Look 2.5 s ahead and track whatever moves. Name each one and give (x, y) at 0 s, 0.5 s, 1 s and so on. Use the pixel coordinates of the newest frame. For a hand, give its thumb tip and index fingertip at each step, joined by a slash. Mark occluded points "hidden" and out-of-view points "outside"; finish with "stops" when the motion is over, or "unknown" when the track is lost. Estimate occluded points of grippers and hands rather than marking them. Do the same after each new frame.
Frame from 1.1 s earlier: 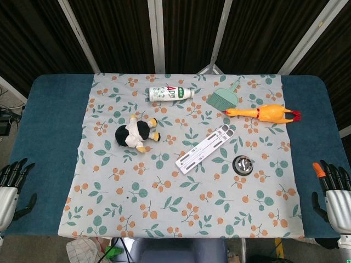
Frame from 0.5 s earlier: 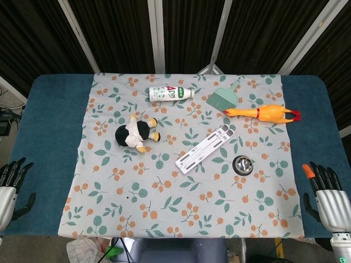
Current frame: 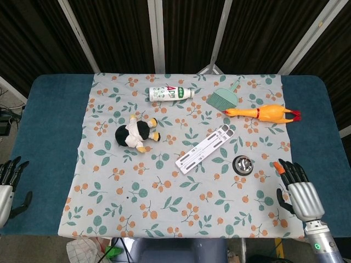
right robot hand: (279, 190)/(275, 163) (255, 175)/(250, 152) (245, 170)/(239, 148) (240, 170)/(234, 150) (239, 174)/(233, 153) (242, 165)/(236, 142)

